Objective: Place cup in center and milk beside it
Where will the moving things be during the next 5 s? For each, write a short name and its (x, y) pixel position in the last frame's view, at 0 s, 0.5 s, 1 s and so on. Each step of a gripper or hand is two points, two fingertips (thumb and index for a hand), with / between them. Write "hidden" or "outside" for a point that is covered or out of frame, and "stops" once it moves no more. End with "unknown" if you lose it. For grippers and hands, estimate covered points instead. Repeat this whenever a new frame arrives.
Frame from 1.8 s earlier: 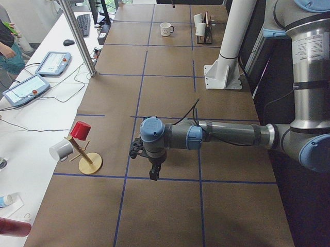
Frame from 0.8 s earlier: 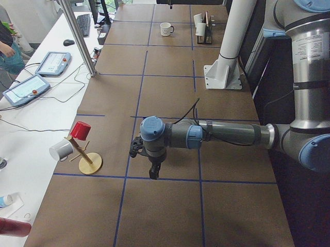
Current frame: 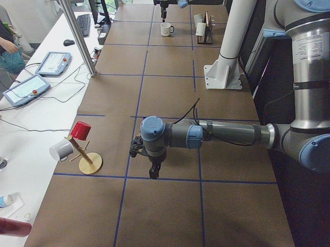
white mug with black handle: (166, 29) (166, 29) (166, 29) (161, 32) (156, 35) (154, 46) (152, 57) (151, 65) stops
bystander's hand: (18, 48)/(16, 52) outside outside outside outside outside outside (13, 48)/(11, 52) (14, 50)/(11, 53) (12, 52)/(9, 55) (11, 53)/(8, 57)
robot's left gripper: (157, 176)/(162, 159) (157, 176)/(162, 159) (157, 176)/(162, 159) (156, 176)/(162, 158) (156, 175)/(162, 158) (156, 175)/(162, 158) (156, 175)/(162, 158) (157, 176)/(162, 159) (157, 176)/(162, 159) (156, 176)/(162, 158) (142, 168)/(150, 152)
robot's right gripper: (164, 22)/(163, 18) (166, 27)/(164, 22) (166, 28)/(165, 26) (163, 28)/(163, 28) (154, 33)/(154, 32) (151, 49)/(151, 48) (151, 59)/(151, 59) (152, 62)/(152, 62) (152, 64)/(153, 62) (147, 60)/(149, 54) (141, 44)/(143, 38)

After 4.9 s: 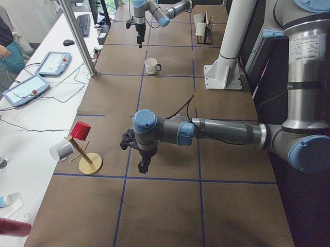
blue and white milk carton: hidden hidden (150, 131) (150, 131) (150, 131) (150, 131) (150, 131) (148, 125) (143, 105) (144, 84) (147, 72)
robot's left gripper: (147, 171)/(154, 154) (135, 163)/(144, 148) (131, 153)/(140, 137) (129, 131)/(134, 116) (138, 123)/(142, 109) (145, 128)/(149, 115) (148, 130)/(152, 118) (148, 126)/(150, 119) (140, 104)/(142, 99) (144, 75)/(145, 71) (149, 63)/(149, 59)
robot's right gripper: (141, 48)/(144, 43) (142, 24)/(142, 19) (160, 8)/(159, 4) (170, 6)/(168, 1) stops

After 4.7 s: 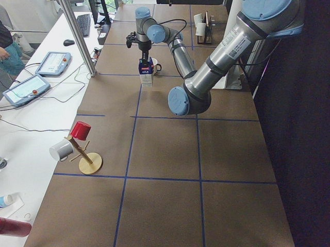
bystander's hand: (9, 55)/(7, 59) (11, 54)/(9, 58) (14, 54)/(11, 58) (15, 54)/(13, 58) (14, 54)/(11, 58) (19, 57)/(16, 62) (25, 61)/(22, 66) (27, 61)/(24, 66) (28, 60)/(25, 65) (30, 58)/(27, 63) (34, 52)/(31, 57)
robot's left gripper: (146, 67)/(147, 63) (151, 62)/(151, 59) (151, 63)/(151, 60) (150, 64)/(150, 59) (146, 61)/(148, 52) (137, 79)/(142, 70) (131, 120)/(138, 107) (149, 160)/(154, 144) (162, 176)/(166, 158) (165, 180)/(169, 162) (164, 180)/(169, 162)

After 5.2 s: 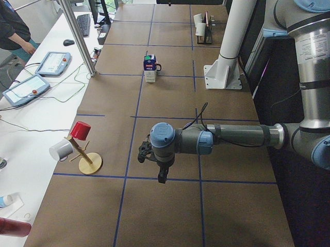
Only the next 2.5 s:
bystander's hand: (36, 50)/(32, 55) (28, 54)/(25, 59) (21, 59)/(18, 63) (16, 62)/(13, 66) (13, 63)/(10, 67) (11, 64)/(8, 68)

